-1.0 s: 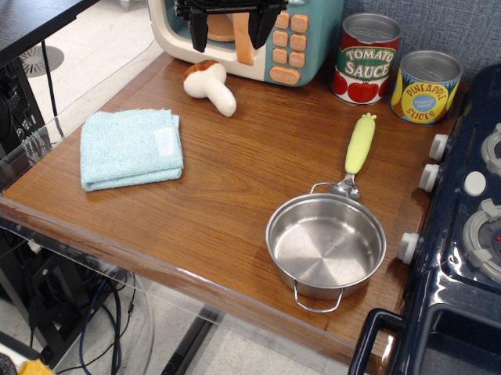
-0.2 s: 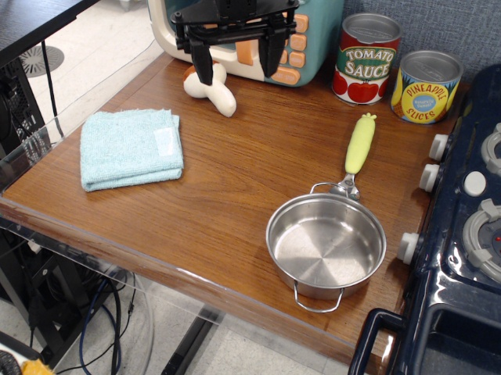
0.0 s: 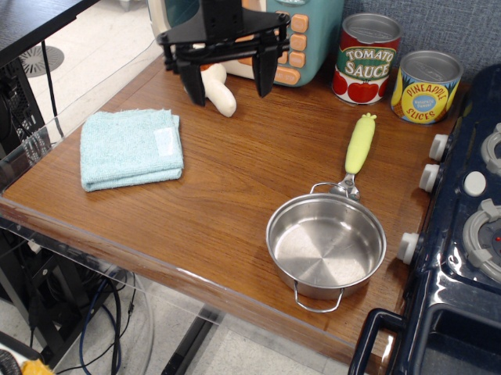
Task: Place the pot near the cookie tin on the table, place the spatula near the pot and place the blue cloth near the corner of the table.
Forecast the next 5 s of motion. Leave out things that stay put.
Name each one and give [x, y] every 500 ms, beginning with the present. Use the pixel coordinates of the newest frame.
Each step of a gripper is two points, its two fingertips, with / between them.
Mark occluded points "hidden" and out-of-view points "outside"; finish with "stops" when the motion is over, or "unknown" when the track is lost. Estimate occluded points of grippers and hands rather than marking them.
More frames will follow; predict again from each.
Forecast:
stainless steel pot: [326, 246] [326, 246] [326, 246] [325, 246] [323, 244] [296, 190] [269, 136] [278, 130] [287, 123] [295, 124] [295, 124]
black robot gripper: [200, 105]/[263, 97] [220, 194]/[281, 191] [236, 255]/[294, 255] [259, 250]/[295, 253] [265, 252]/[278, 255] [239, 205]/[252, 205] [214, 158]/[227, 155] [229, 152]/[241, 147] [244, 145]/[255, 138] [247, 147]/[267, 137] [227, 144]/[276, 130]

